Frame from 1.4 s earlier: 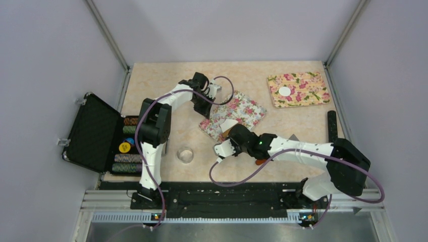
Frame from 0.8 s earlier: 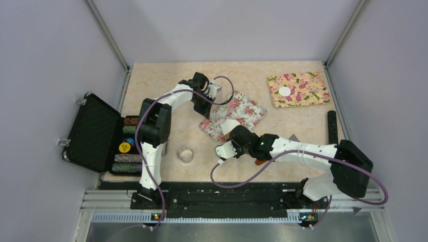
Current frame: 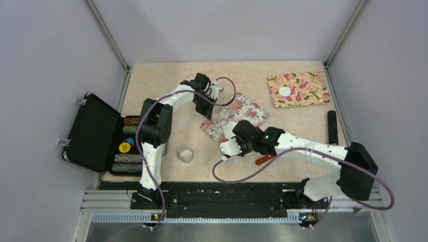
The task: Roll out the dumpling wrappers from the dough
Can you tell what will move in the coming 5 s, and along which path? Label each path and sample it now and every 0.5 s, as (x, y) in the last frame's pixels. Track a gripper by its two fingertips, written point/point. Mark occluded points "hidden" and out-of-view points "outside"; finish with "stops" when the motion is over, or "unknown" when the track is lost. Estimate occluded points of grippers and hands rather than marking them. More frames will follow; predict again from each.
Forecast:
wooden double-ended roller: hidden hidden hidden (234, 132) (236, 133) (238, 135) (241, 136) (239, 134) (237, 134) (242, 140) (241, 134)
robot's right gripper: (249, 140)/(248, 135) (243, 133)/(241, 128) (240, 132)/(238, 128) (236, 130)/(234, 125) (232, 122)/(231, 117) (247, 132)/(245, 127) (244, 131)/(242, 126) (246, 132)/(244, 128) (242, 128)/(239, 124) (250, 135)/(247, 130) (244, 130)/(242, 126)

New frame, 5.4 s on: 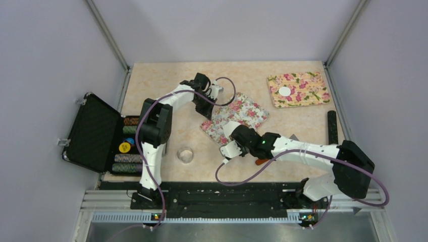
wooden double-ended roller: (241, 143) (240, 135) (241, 140) hidden hidden hidden hidden (275, 139) (274, 132) (274, 127) (274, 127)
robot's left gripper: (210, 119)/(210, 119) (210, 119)/(210, 119) (210, 119)/(210, 119) (208, 118)/(208, 118) (207, 117)/(207, 117) (207, 117)/(207, 117) (208, 117)/(208, 117) (206, 116)/(210, 118) (197, 109)/(208, 115) (184, 125)/(190, 133) (180, 133)/(185, 140)
robot's right gripper: (251, 137)/(249, 132) (245, 133)/(243, 128) (247, 137)/(245, 132) (245, 137)/(243, 132) (236, 130)/(234, 126) (240, 133)/(238, 129) (253, 135)/(251, 129) (282, 134)/(283, 129) (278, 141)/(283, 123) (269, 142)/(277, 125) (268, 143)/(276, 125)

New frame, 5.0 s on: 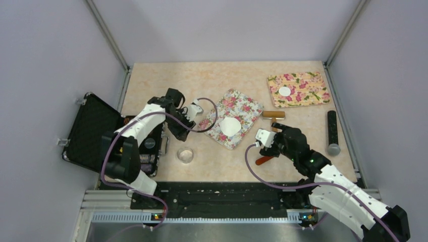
metal ring cutter: (185, 155) (185, 155) (185, 155) (196, 126) (227, 124) stops
robot's left gripper: (180, 134)/(185, 140) (179, 143)/(182, 147) (182, 147)/(184, 150) (193, 122)/(193, 122) (223, 119)/(223, 119) (224, 121)/(224, 121) (224, 121)/(224, 121) (224, 122)/(224, 122) (224, 122)/(224, 122) (224, 119)/(228, 124) (211, 100)/(224, 110)
robot's right gripper: (268, 143)/(276, 125) (268, 143)/(276, 126) (268, 143)/(276, 126) (269, 141)/(277, 124) (272, 134)/(283, 118) (273, 132)/(284, 117) (273, 132)/(284, 117) (273, 132)/(284, 117) (272, 133)/(283, 117) (272, 133)/(283, 118) (261, 128)/(270, 109)

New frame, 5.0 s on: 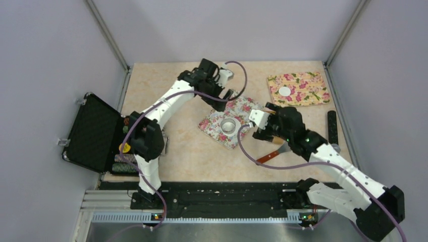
robot's left gripper: (210, 100)/(224, 110) (194, 110)/(207, 115) (200, 113)/(208, 115) stops
robot's right gripper: (261, 128)/(269, 108) (230, 117)/(237, 100) (223, 125)/(232, 110) (222, 131)/(232, 117) (222, 131)/(231, 117) (220, 130)/(228, 117) (221, 129)/(228, 118) (221, 129)/(228, 119) (221, 129)/(228, 120) (222, 129)/(230, 120) (221, 133)/(224, 122)

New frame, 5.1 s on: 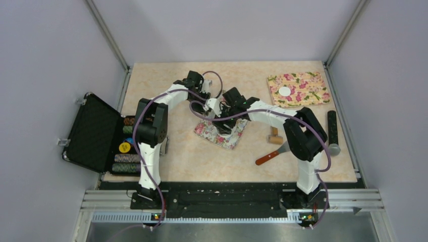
robot's right gripper: (221, 133)/(224, 122) (222, 135)/(222, 124) (224, 138)/(228, 123) (222, 133)/(232, 118) (220, 136)/(232, 124) (218, 133)/(229, 122) (219, 133)/(227, 124) (219, 135)/(225, 125) (220, 136)/(222, 125) stops

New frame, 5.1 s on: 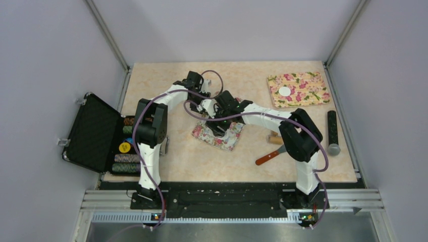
metal scraper with red-brown handle: (280, 150) (280, 150) (280, 150) (280, 150) (280, 150) hidden (280, 148) (271, 107) (262, 98) (256, 104) (255, 103)
robot's left gripper: (203, 114)/(208, 114) (203, 114)/(208, 114) (203, 114)/(208, 114) (202, 113)/(210, 114) (197, 112)/(212, 114) (186, 99)/(200, 103) (187, 104)/(200, 109) (196, 87)/(209, 93) (232, 95)/(241, 106) (242, 115)/(249, 125) (245, 122)/(245, 122)
robot's right gripper: (215, 134)/(220, 123) (216, 135)/(220, 124) (216, 136)/(220, 125) (218, 140)/(223, 126) (238, 140)/(240, 119) (267, 167)/(263, 148) (262, 156)/(262, 154) (250, 104)/(251, 101) (272, 76)/(274, 77) (265, 84)/(267, 85) (262, 82)/(270, 85)

